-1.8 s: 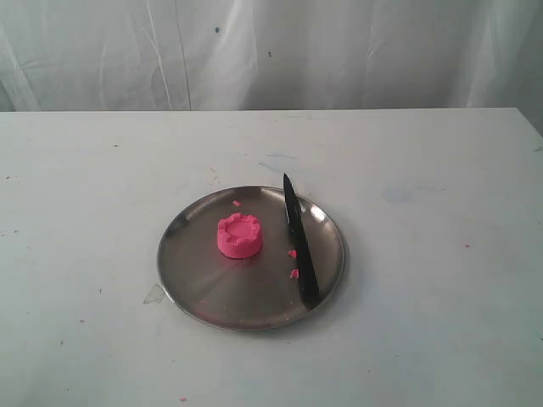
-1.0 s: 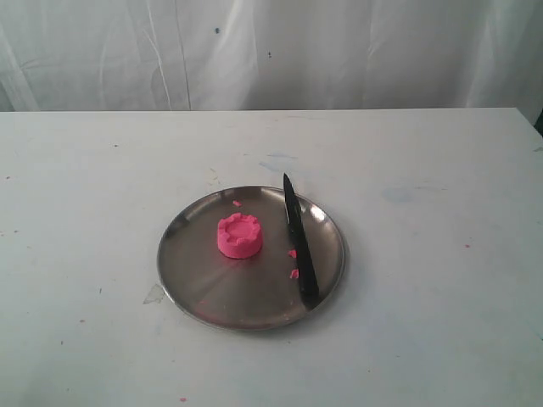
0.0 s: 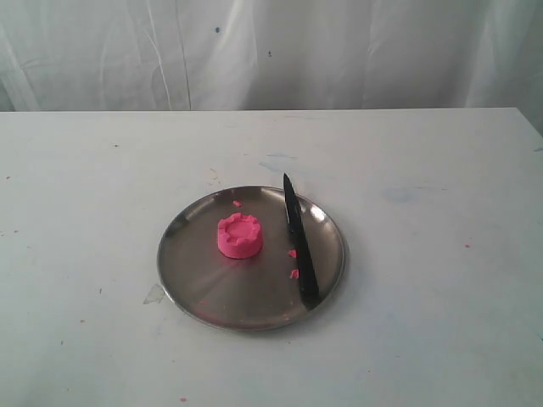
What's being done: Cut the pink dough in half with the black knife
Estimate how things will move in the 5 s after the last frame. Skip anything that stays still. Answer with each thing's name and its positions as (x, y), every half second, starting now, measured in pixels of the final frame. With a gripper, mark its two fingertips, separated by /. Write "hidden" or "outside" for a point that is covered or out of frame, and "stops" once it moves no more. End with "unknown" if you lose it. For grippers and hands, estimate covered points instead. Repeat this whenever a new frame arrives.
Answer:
black knife: (300, 241) (300, 241) (300, 241) (300, 241) (300, 241) (302, 243) (305, 247) (314, 260) (322, 272) (322, 276) (322, 277)
robot's right gripper: outside outside (433, 328)/(433, 328) (311, 241)/(312, 241) (290, 261)/(313, 245) (292, 264)/(317, 250) (296, 261)/(311, 253) (324, 286)/(340, 277) (333, 302)/(348, 292) (333, 311)/(356, 295) (339, 315)/(363, 299)

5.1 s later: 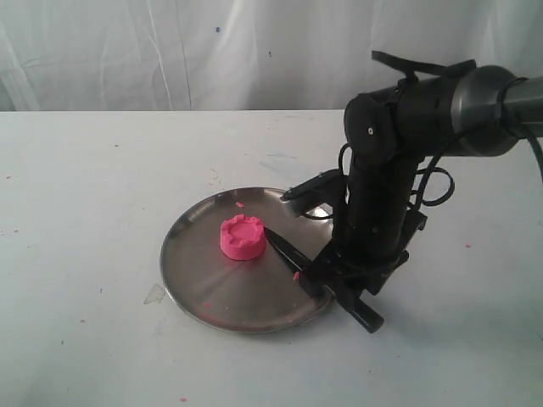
black knife: (322, 277) (322, 277) (322, 277) (322, 277) (322, 277) (322, 277) (321, 278) (317, 263) (332, 191) (372, 78) (349, 138)
robot's right gripper: (342, 310)/(367, 293) (424, 223)/(447, 212) (376, 245)/(389, 248) (376, 262)/(397, 268) (341, 322)/(364, 328) (328, 313)/(349, 319) (328, 321)/(343, 327) (333, 316)/(341, 319) (341, 243)/(350, 245) (398, 161)/(412, 155) (368, 206)/(382, 202)

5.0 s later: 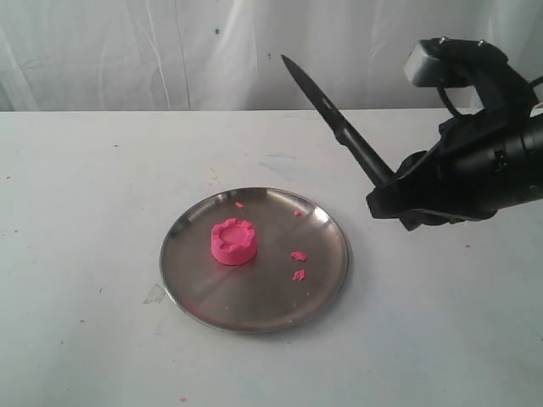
black knife: (349, 138) (313, 125) (317, 138) (330, 149) (331, 149) (320, 192) (296, 211) (272, 231) (268, 243) (268, 244) (264, 238)
robot's left gripper: outside outside (163, 214)/(165, 216) (201, 272)/(203, 274) (222, 264)/(224, 266) (225, 206)/(227, 208) (215, 181)/(217, 183) (212, 165)/(214, 167) (206, 186)/(208, 188) (203, 189)/(206, 191) (203, 173)/(205, 174)
robot's right gripper: (368, 206)/(382, 202) (334, 195)/(348, 191) (348, 210)/(361, 204) (358, 222)/(371, 216) (358, 222)/(371, 216) (346, 251)/(357, 245) (310, 281)/(318, 271) (309, 283)/(317, 272) (311, 289)/(319, 279) (310, 287)/(318, 277) (304, 282)/(311, 273)

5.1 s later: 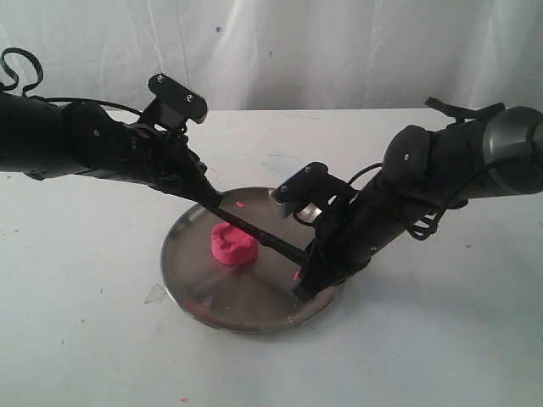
black knife: (264, 237) (264, 237) (264, 243) (265, 247) (265, 248) (265, 248) (264, 250) (265, 249) (265, 250) stops
robot's left gripper: (203, 173)/(205, 174) (203, 180)/(206, 181) (203, 180)/(206, 181) (206, 200)/(208, 201) (216, 206)/(218, 207) (215, 207)/(217, 208) (213, 208)/(215, 209) (213, 205)/(215, 206) (214, 215)/(216, 217) (211, 197)/(214, 198) (192, 188)/(195, 189)
robot's right gripper: (303, 282)/(311, 272) (303, 282)/(311, 272) (304, 289)/(312, 280) (304, 294)/(313, 285) stops

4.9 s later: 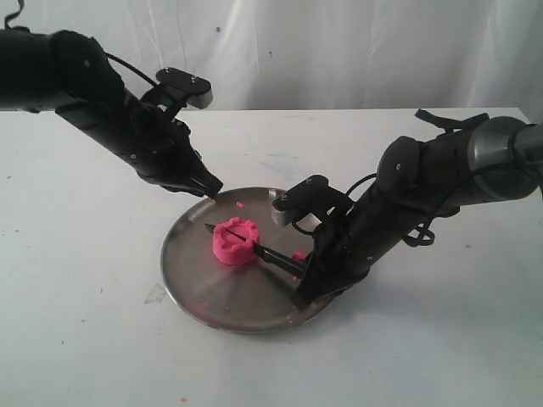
robot's left gripper: (203, 189)/(206, 190) (152, 228)/(154, 230) (191, 251)/(194, 252) (201, 234)/(203, 235) (209, 200)/(211, 201) (210, 215)/(212, 216) (219, 215)/(221, 216) (221, 219)/(224, 220) stops

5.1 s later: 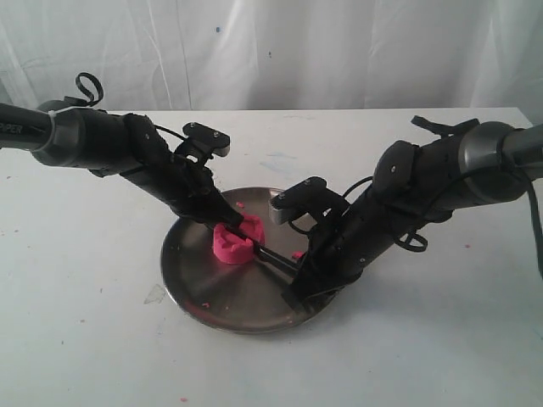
black knife: (263, 253) (261, 252) (260, 251) (260, 251) (260, 253) (261, 254) (268, 246) (270, 245) (268, 249) (271, 245) (264, 253)
robot's left gripper: (222, 218)/(225, 219) (223, 217)/(225, 218) (205, 174)/(208, 175) (94, 213)/(97, 213) (70, 351)/(73, 352) (101, 323)/(104, 323) stops

